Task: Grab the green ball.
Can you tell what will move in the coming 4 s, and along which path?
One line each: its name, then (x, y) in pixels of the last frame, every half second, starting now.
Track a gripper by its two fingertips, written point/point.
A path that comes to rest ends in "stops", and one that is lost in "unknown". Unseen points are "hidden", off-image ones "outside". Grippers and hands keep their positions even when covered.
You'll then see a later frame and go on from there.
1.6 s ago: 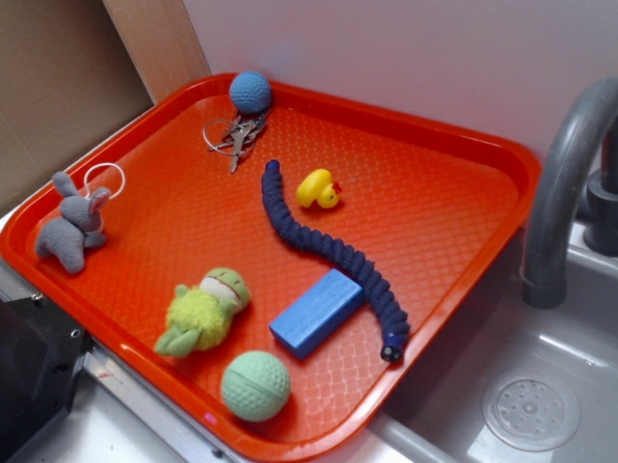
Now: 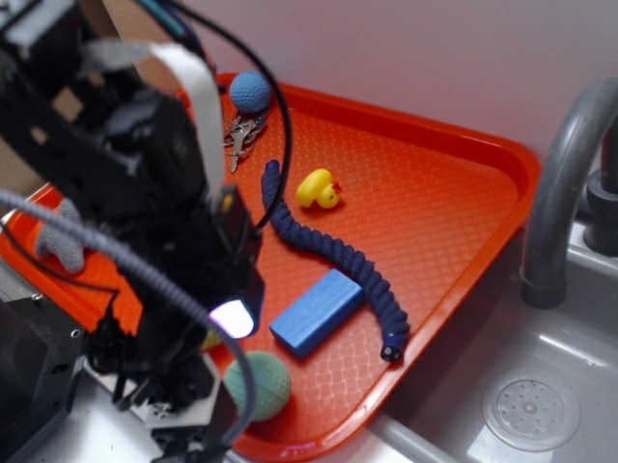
green dimpled ball: (256, 386) (256, 386) (262, 392) (269, 395) (276, 399) (283, 402) (286, 405) (296, 404) (229, 372)
black robot gripper: (238, 328)/(212, 426) (223, 340)/(196, 434) (239, 376)/(218, 447) (237, 348)/(213, 425) (235, 320)/(207, 404) (233, 292)/(202, 382) (274, 340)/(247, 431) (311, 376)/(287, 441) (243, 343)/(216, 415)

